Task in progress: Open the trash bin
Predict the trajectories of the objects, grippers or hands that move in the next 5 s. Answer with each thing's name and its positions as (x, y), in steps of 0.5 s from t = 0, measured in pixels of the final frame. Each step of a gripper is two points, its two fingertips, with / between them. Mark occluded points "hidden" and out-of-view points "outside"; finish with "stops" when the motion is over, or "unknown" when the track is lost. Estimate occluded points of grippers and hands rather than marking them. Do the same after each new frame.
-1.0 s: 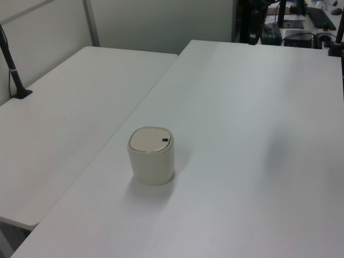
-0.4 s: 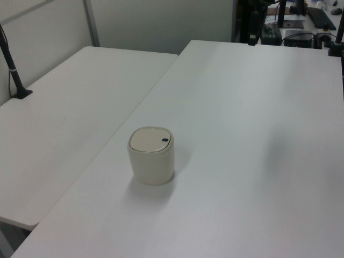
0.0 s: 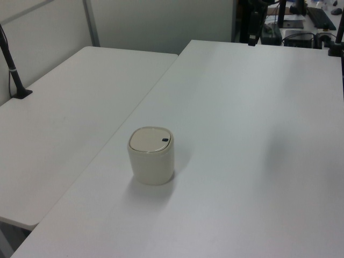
gripper: (257, 36)/(252, 46) (257, 36)/(252, 46) (250, 44)/(250, 53) (225, 61)/(225, 61) (193, 85)/(193, 85) (174, 100)/(174, 100) (165, 125)/(165, 125) (162, 133)/(162, 133) (162, 135)/(162, 135) stops

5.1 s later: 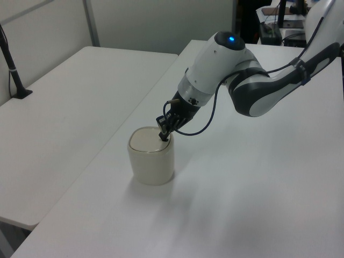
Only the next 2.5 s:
gripper: (162, 137)/(162, 137) (162, 139)/(162, 140) (163, 123)/(162, 123) (188, 82)/(188, 82) (242, 45)/(227, 50) (277, 26)/(266, 35)

